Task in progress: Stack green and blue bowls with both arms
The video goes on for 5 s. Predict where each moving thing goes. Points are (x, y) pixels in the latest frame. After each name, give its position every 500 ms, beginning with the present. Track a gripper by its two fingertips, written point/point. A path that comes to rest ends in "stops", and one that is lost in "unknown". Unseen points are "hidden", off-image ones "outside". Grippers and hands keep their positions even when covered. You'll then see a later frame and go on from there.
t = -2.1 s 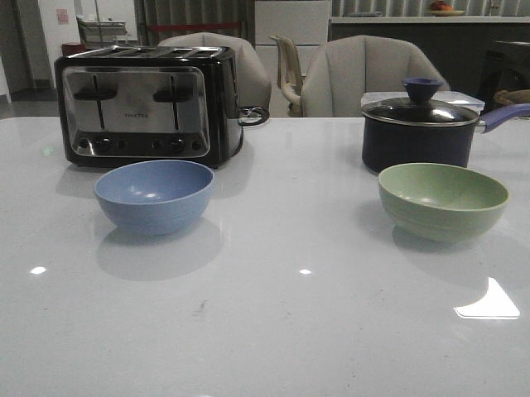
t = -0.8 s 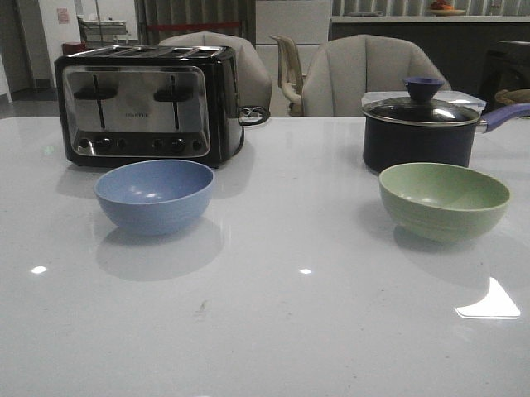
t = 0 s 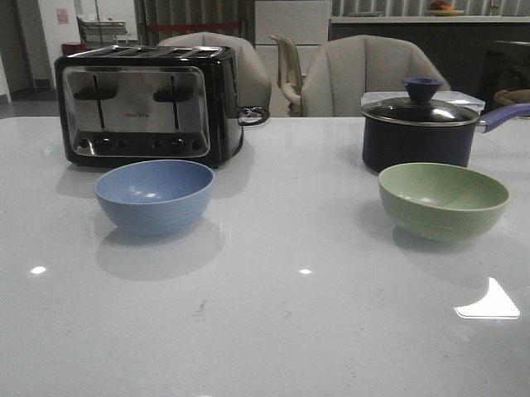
green bowl: (444, 202) (444, 202) (444, 202) (441, 196) (430, 171) (352, 200) (288, 248) (280, 262) stops
robot's right gripper: outside outside (519, 153)/outside (468, 210)/(516, 214) (484, 206)/(502, 208) (392, 175)/(409, 175) (316, 248)/(336, 246) (311, 174)/(354, 170) (475, 72)/(528, 67) outside outside

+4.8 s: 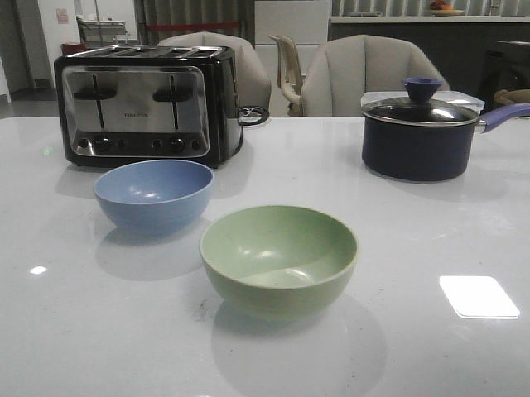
blue bowl: (154, 196) (154, 196) (154, 196) (164, 161) (173, 126) (234, 142) (288, 207) (284, 231) stops
robot's left gripper: outside outside (75, 205)/(126, 211) (100, 205)/(123, 207) (104, 142)/(115, 143) (190, 130)/(200, 133) (246, 206)/(257, 208) (232, 209)/(271, 218) (185, 88)/(235, 98) outside outside

